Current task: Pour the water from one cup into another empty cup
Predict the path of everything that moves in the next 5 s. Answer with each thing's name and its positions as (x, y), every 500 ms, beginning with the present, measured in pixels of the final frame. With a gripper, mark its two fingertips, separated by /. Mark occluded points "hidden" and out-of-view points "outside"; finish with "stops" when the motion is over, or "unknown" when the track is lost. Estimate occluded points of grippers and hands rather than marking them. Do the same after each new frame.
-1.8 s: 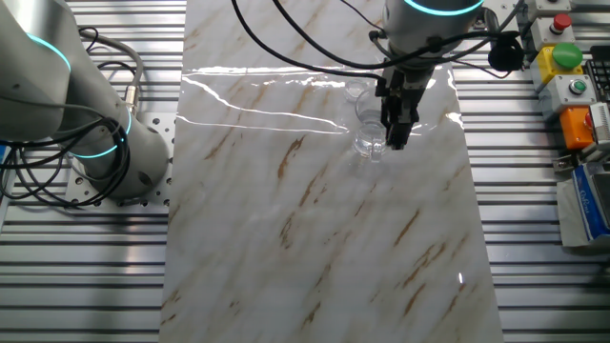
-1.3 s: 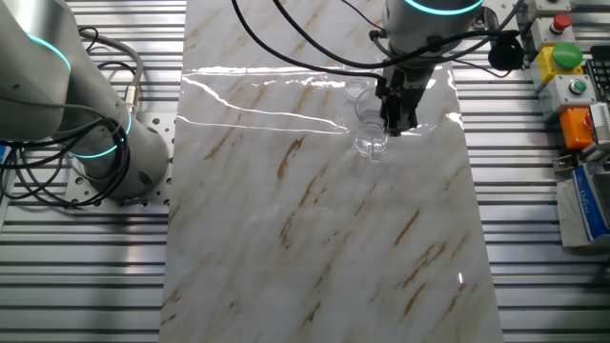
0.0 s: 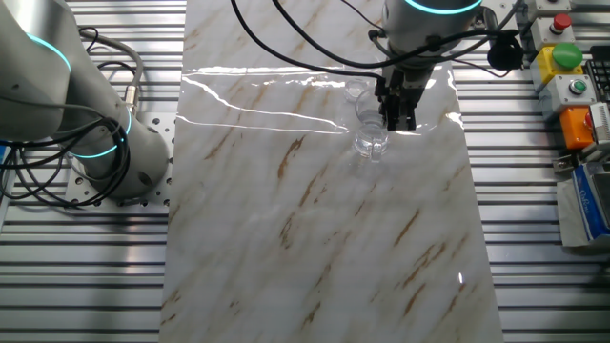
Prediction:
gripper: (388, 125)/(388, 125) (388, 125)/(388, 125) (388, 125)/(388, 125) (388, 124)/(388, 124) (387, 124)/(387, 124) (388, 124)/(388, 124) (388, 122)/(388, 122) (387, 120)/(387, 120) (387, 117)/(388, 117) (384, 115)/(396, 114) (373, 113)/(411, 111)

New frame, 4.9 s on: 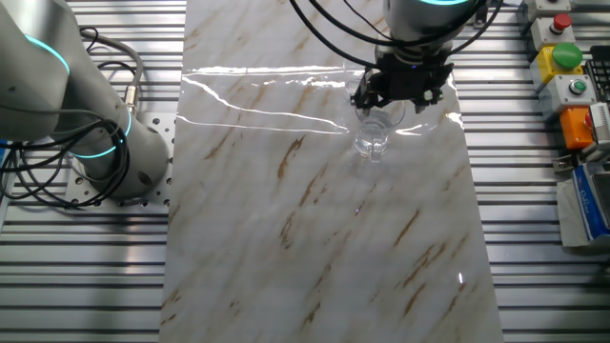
gripper: (373, 113)/(410, 112) (368, 112)/(420, 109) (367, 111)/(420, 109) (367, 111)/(420, 109) (367, 111)/(420, 109) (365, 111)/(421, 108) (352, 109)/(404, 104) stops

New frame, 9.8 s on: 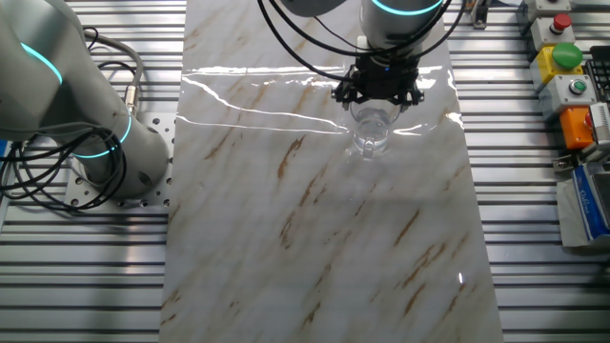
clear plastic mug with water: (374, 119) (374, 120) (374, 120) (373, 121) (372, 121) (372, 122) (371, 121) (371, 120) (372, 114) (373, 103) (370, 97)
gripper: (349, 107)/(400, 109) (348, 107)/(400, 110) (349, 107)/(400, 111) (348, 108)/(399, 112) (347, 108)/(399, 114) (348, 108)/(399, 115) (348, 109)/(397, 115) (350, 108)/(398, 115) (352, 105)/(400, 112) (352, 90)/(402, 97) (346, 83)/(398, 89)

